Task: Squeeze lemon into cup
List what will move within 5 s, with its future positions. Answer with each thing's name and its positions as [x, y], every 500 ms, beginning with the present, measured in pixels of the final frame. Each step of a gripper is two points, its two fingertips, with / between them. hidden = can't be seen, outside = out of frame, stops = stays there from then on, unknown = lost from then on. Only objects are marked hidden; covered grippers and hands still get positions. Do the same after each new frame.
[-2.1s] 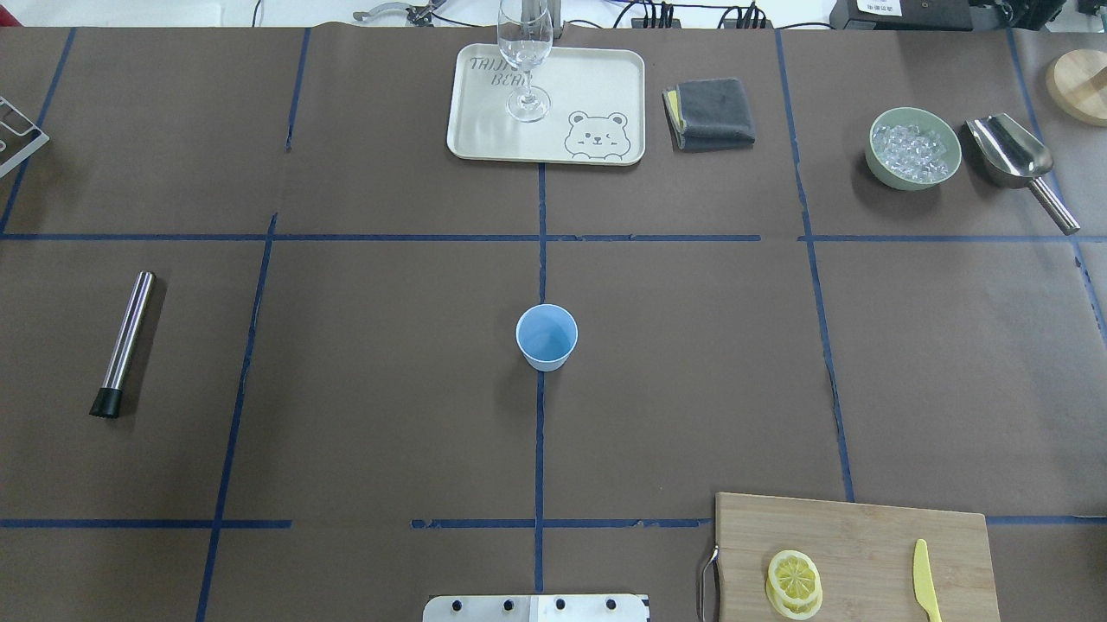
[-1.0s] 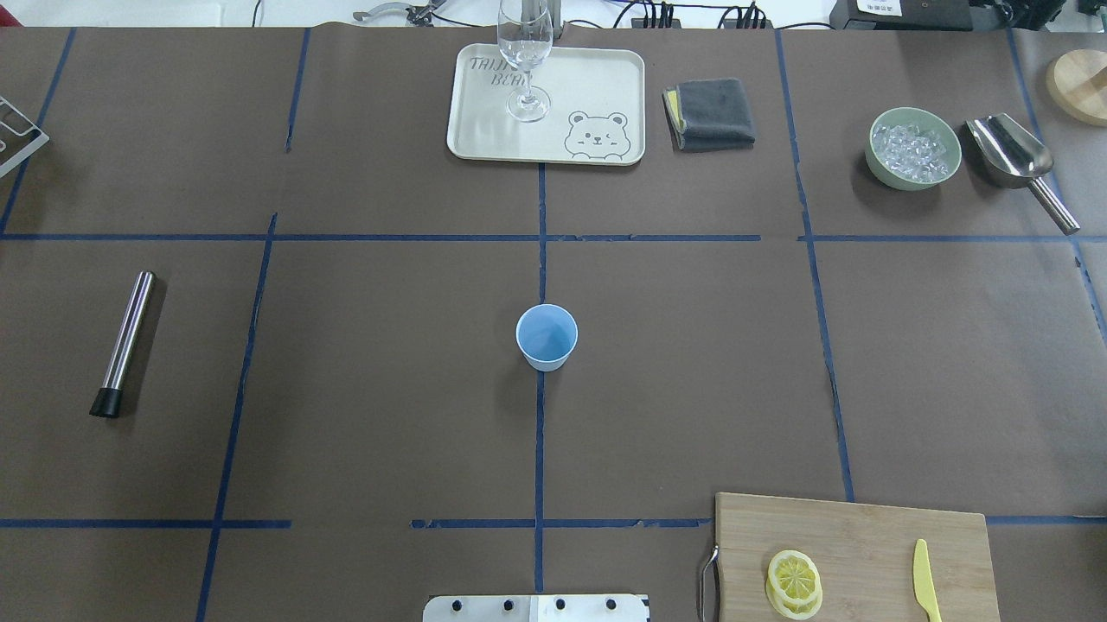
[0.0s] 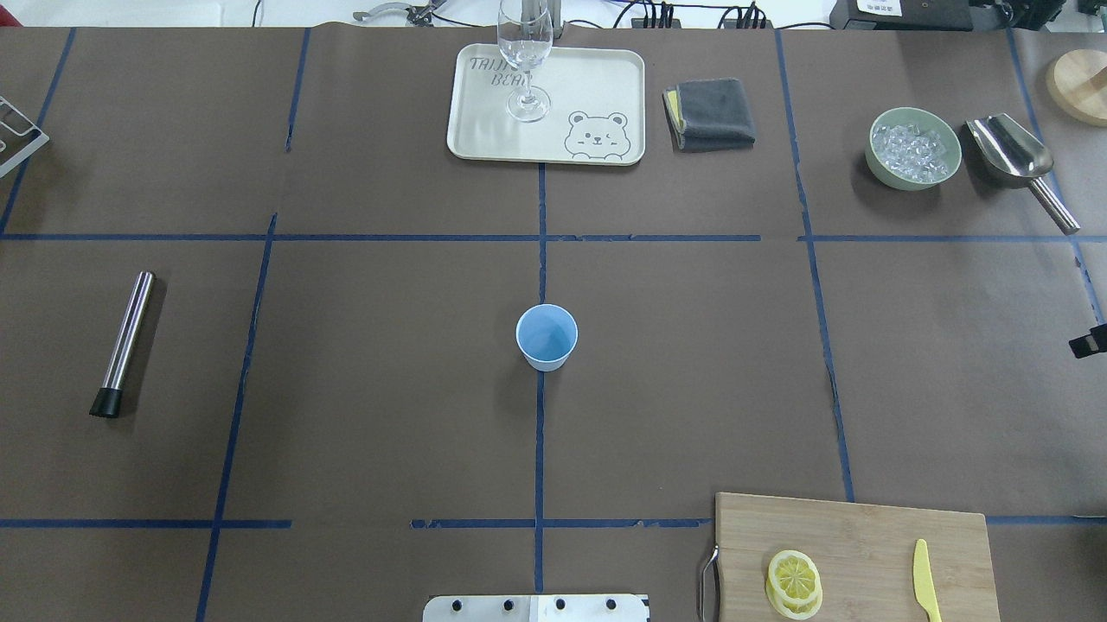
lemon slice: [794, 575] [794, 575] [794, 575] [794, 575] [794, 575] [794, 575] [794, 575] [794, 573] [794, 569] [794, 564] [795, 552]
robot's right gripper: [1083, 351]/outside [956, 421]/[1022, 413] [835, 522]/[910, 524] [791, 574]/[865, 579] [769, 575]/[841, 582] [762, 575]/[834, 583] [760, 573]/[832, 581] [763, 572]/[828, 580] [767, 569]/[817, 575] [770, 562]/[815, 568] [771, 553]/[817, 559]

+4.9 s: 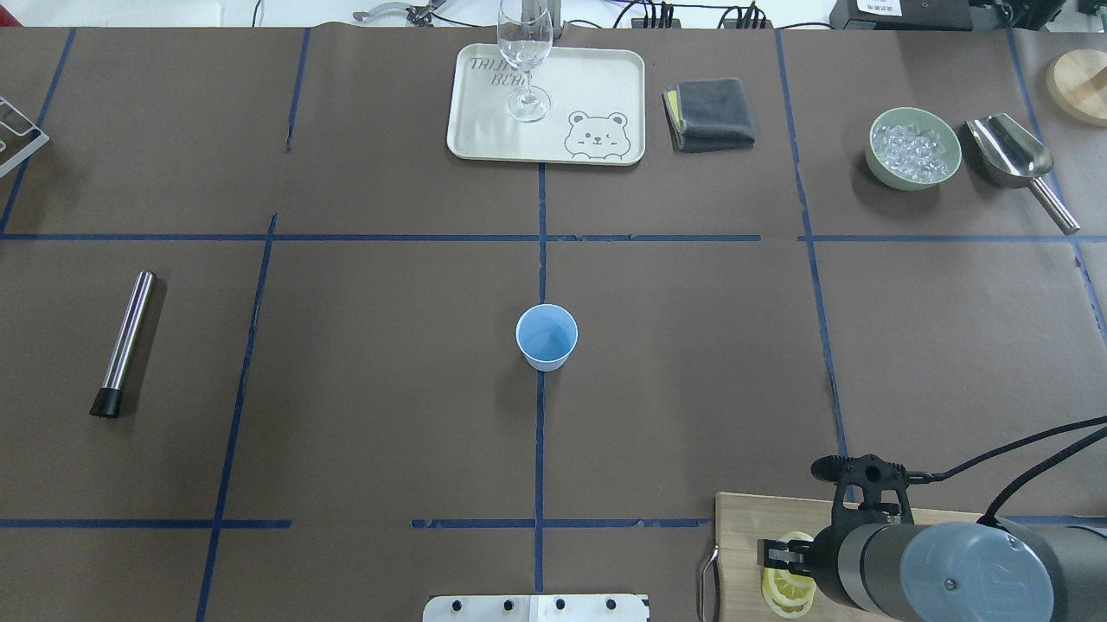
lemon slice: [796, 555] [793, 544] [724, 469] [646, 385] [580, 338] [564, 342] [548, 345] stops
robot's left gripper: outside outside outside outside outside outside outside outside outside/[52, 230] [79, 268]/[139, 276] [107, 297]/[158, 305]
robot's right gripper: [771, 553]/[817, 560] [768, 545]/[814, 552] [728, 484]/[773, 495] [624, 371]/[668, 388] [539, 308]/[581, 327] [519, 299]/[562, 319] [518, 306]/[566, 328] [535, 312]/[596, 340] [684, 312]/[754, 334] [768, 322]/[841, 337] [770, 323]/[843, 338]

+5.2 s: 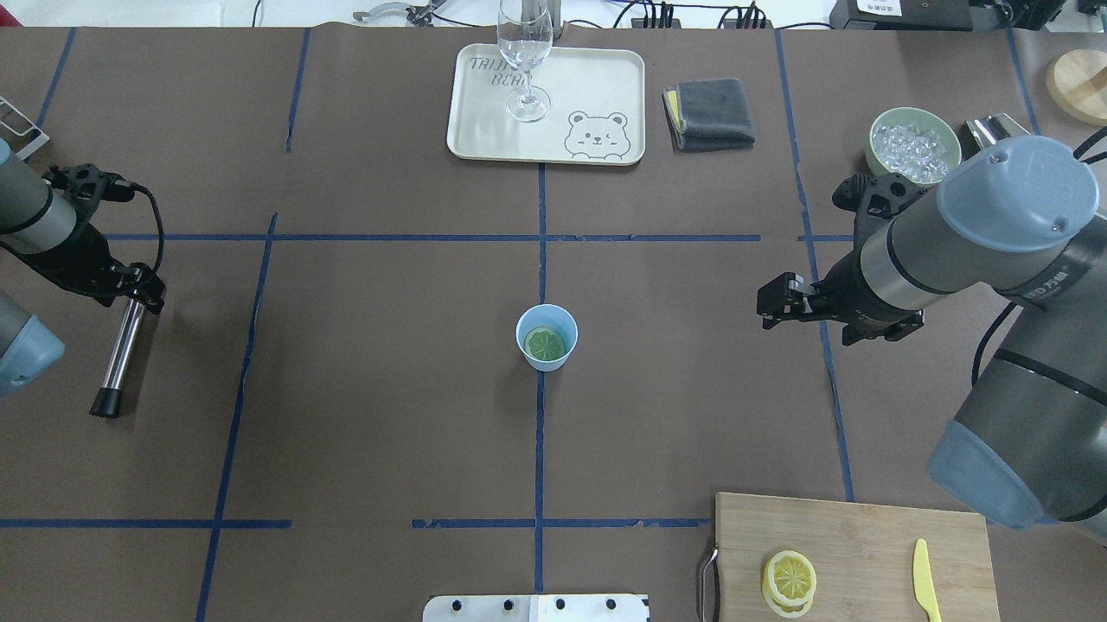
steel muddler with black tip: [123, 344] [125, 342] [138, 332] [210, 304] [353, 265] [452, 247] [487, 258] [522, 269] [545, 281] [546, 294] [546, 298]
robot's left gripper: [112, 301]/[160, 309] [127, 306]/[155, 311] [150, 291]/[167, 295] [219, 260]/[236, 267] [380, 228]/[395, 241] [499, 174]/[514, 191] [536, 235]/[556, 247] [535, 242]/[555, 254] [535, 245]/[555, 257] [538, 264]/[557, 275] [537, 274]/[556, 285]

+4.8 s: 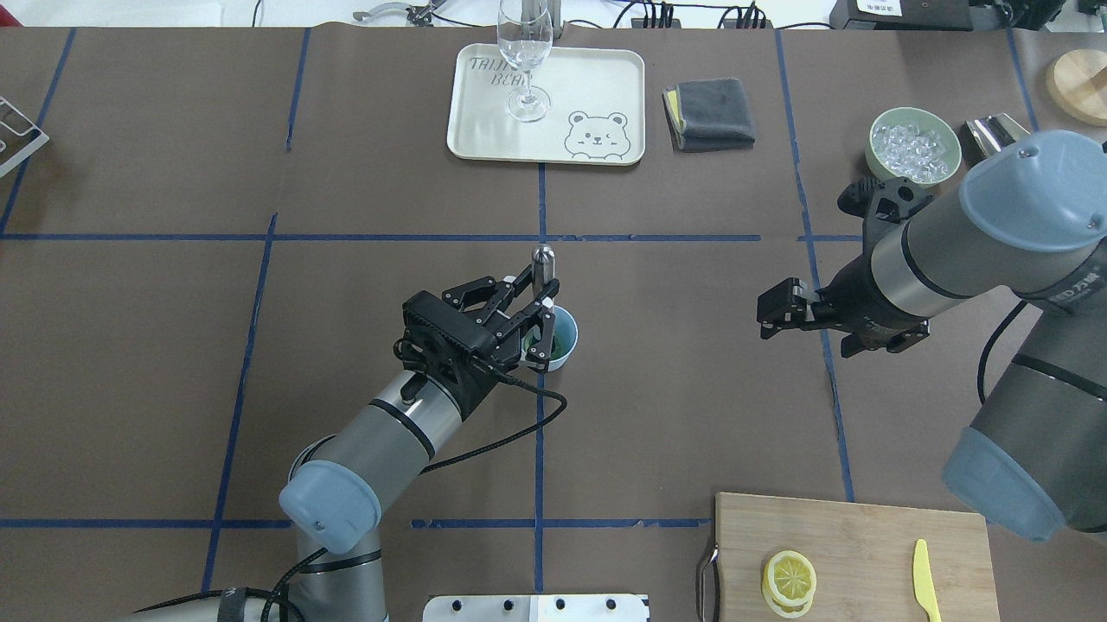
steel muddler with black tip: [543, 301] [549, 294] [555, 288] [554, 272] [545, 244] [497, 224] [424, 208] [291, 230] [162, 276] [108, 321] [98, 331]
robot's left gripper: [537, 271]/[556, 282] [537, 275]/[555, 287] [545, 268]/[564, 280] [560, 230]/[582, 244] [543, 201]/[565, 215] [495, 186]/[514, 201] [421, 168]/[438, 180] [290, 185]/[304, 193] [165, 235]/[181, 238] [111, 284]/[129, 288] [109, 291]/[126, 295]

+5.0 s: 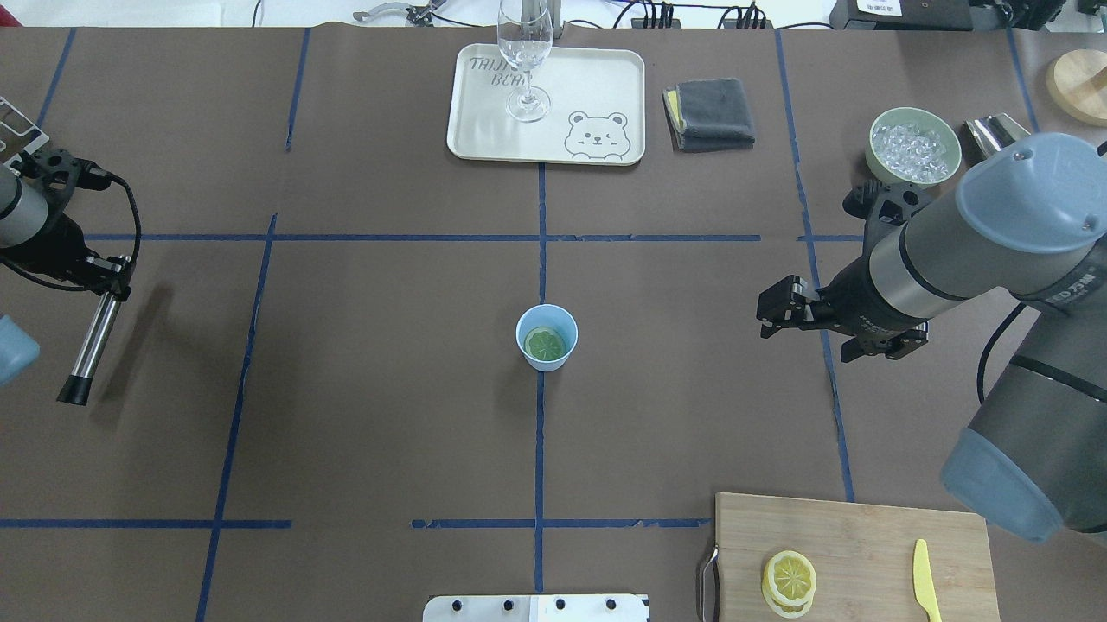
robot's left gripper: [108, 292]/[126, 295] [109, 295]/[128, 296] [111, 299]/[130, 300] [120, 304]/[139, 306] [106, 301]/[154, 306] [79, 266]/[141, 277] outside/[32, 216] outside outside outside outside
robot's right gripper: [767, 332]/[840, 354] [765, 332]/[838, 356] [762, 332]/[836, 357] [761, 335]/[835, 360] [759, 336]/[833, 361] [767, 337]/[841, 361] [841, 326]/[917, 343] [974, 304]/[1052, 314] outside outside outside

